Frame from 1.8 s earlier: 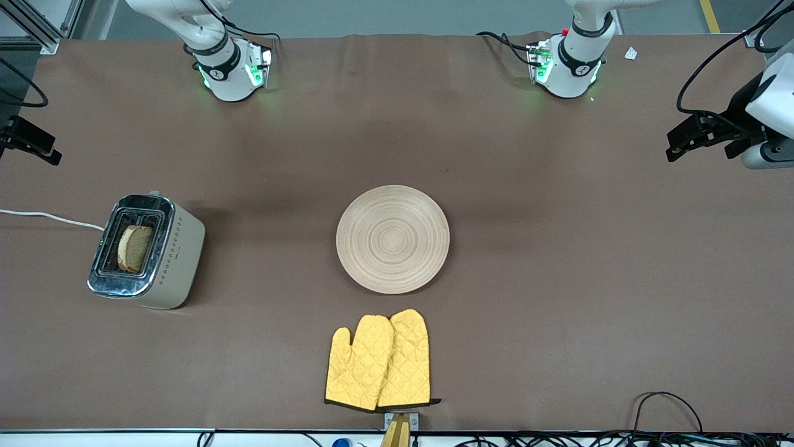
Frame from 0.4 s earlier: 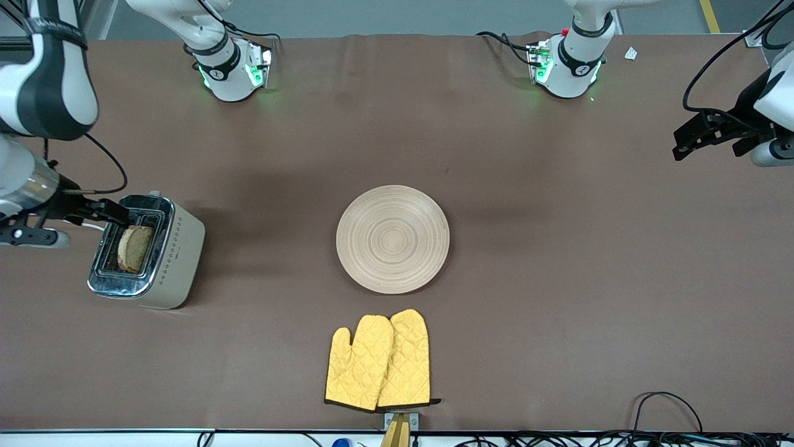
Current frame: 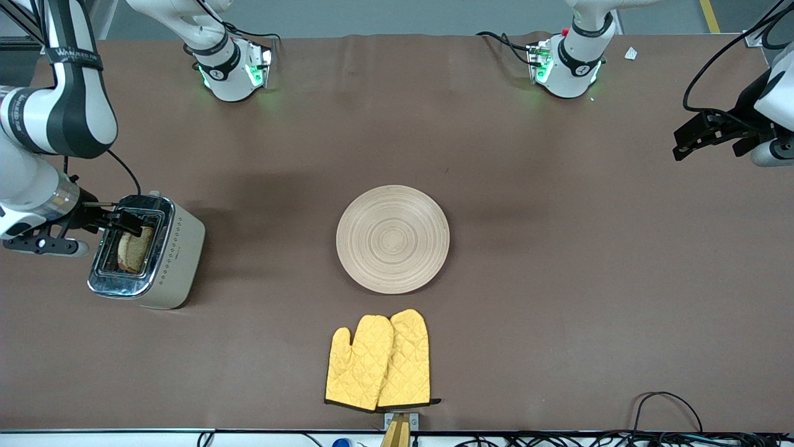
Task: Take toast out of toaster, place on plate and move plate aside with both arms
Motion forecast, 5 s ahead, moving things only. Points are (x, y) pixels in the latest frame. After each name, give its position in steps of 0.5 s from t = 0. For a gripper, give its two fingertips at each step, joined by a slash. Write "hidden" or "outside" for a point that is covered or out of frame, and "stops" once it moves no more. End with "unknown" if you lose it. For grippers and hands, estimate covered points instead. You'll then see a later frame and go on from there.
slice of toast: (136, 248) (136, 248) (136, 248) (131, 246) (144, 227) (250, 220) (334, 221) (385, 220) (386, 225) (383, 230) (380, 235)
robot's left gripper: (678, 155)/(732, 152) (678, 155)/(732, 152) (679, 155)/(733, 152) (681, 156)/(735, 152) (681, 156)/(736, 152) (682, 156)/(736, 152) (680, 157)/(734, 153) (675, 160)/(728, 156) (637, 181)/(679, 184) (587, 218)/(616, 230) (524, 244)/(545, 255)
robot's right gripper: (97, 230)/(137, 233) (109, 239)/(142, 243) (124, 242)/(134, 243) (119, 240)/(122, 240) (120, 215)/(123, 215) (232, 206)/(235, 206) (321, 213)/(323, 213) (376, 211)/(378, 211) (378, 218)/(380, 218) (370, 226)/(371, 226) (361, 227)/(363, 226)

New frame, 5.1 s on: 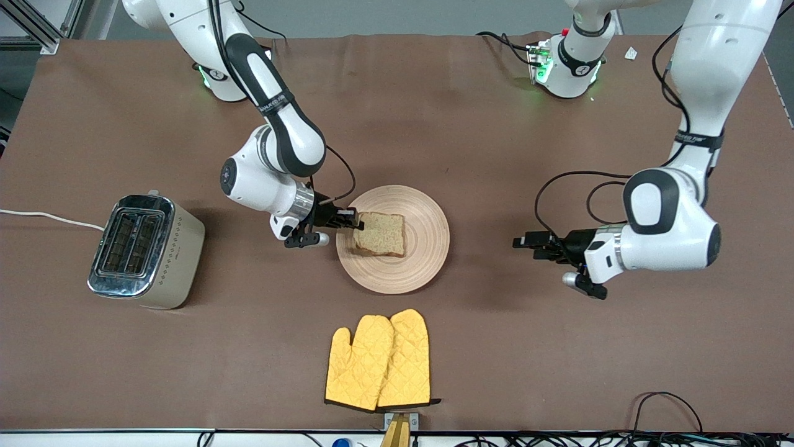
slice of toast: (380, 235) (378, 235) (376, 237) (376, 237) (378, 238) (430, 255) (482, 272) (520, 274) (544, 261) (566, 250) (567, 252)
round wooden plate: (393, 240) (393, 240) (393, 240) (393, 240) (395, 240) (448, 258) (501, 276) (539, 279) (562, 266) (583, 255) (584, 257)
robot's left gripper: (515, 243)/(534, 254) (490, 240)/(499, 250) (462, 238)/(469, 247) (446, 236)/(452, 243) (438, 235)/(441, 238) (446, 245)/(448, 246) (522, 274)/(523, 275) (622, 262)/(623, 263) (635, 250)/(634, 251) (630, 244)/(630, 244) (652, 248)/(651, 252)
robot's right gripper: (361, 226)/(362, 226) (354, 226)/(366, 224) (344, 231)/(359, 228) (336, 232)/(356, 228) (307, 234)/(331, 225) (181, 225)/(210, 211) (47, 191)/(92, 177) outside/(50, 153) outside/(50, 156) outside/(50, 157) (8, 158)/(63, 161)

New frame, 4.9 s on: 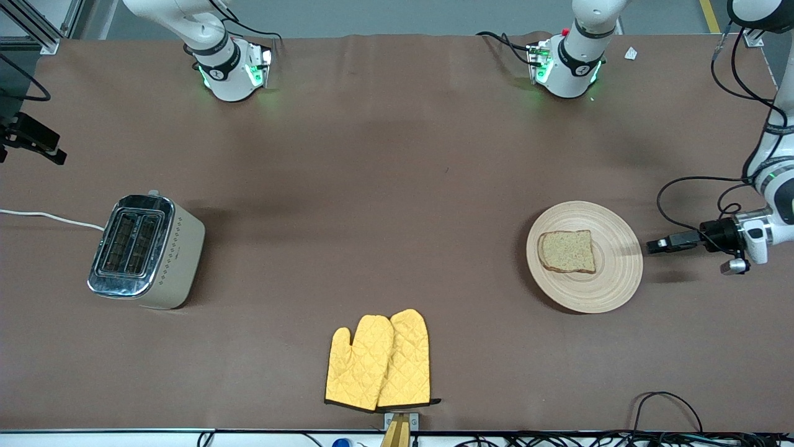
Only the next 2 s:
robot's left gripper: (648, 247)/(647, 251) (689, 256)/(701, 263) (690, 232)/(726, 240) (657, 193)/(704, 204) (640, 148)/(694, 150)

